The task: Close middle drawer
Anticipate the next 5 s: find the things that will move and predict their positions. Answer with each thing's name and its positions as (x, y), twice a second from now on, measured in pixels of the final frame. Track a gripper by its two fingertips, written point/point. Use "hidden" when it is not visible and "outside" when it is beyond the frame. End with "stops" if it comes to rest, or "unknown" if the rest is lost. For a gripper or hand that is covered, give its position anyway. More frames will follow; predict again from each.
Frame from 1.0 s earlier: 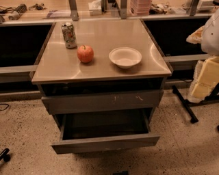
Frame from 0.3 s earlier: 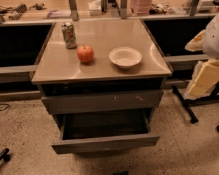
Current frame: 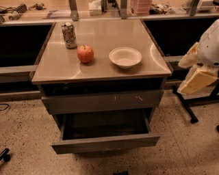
gray drawer: (105, 132) (105, 132) (105, 132) (105, 132) (105, 132) (105, 132) (105, 132) (105, 130) (105, 130) (105, 130) (105, 127)
robot gripper: (179, 65)/(178, 91) (166, 91)/(166, 101) (156, 109)/(157, 112) (148, 121)/(149, 125) (144, 130)/(145, 133) (138, 134)/(139, 138) (134, 140)/(136, 143) (134, 146)/(135, 149) (134, 147)/(136, 150) (134, 144)/(135, 147) (134, 140)/(135, 143)

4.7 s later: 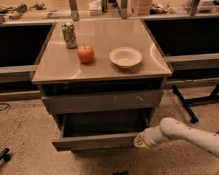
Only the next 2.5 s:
gray drawer: (105, 129) (105, 126) (104, 123) (104, 119) (104, 115) (104, 115)
robot gripper: (134, 143)/(135, 146) (134, 138)/(135, 142) (133, 134)/(134, 137) (132, 130)/(133, 133) (129, 124)/(130, 127) (128, 124)/(129, 128)

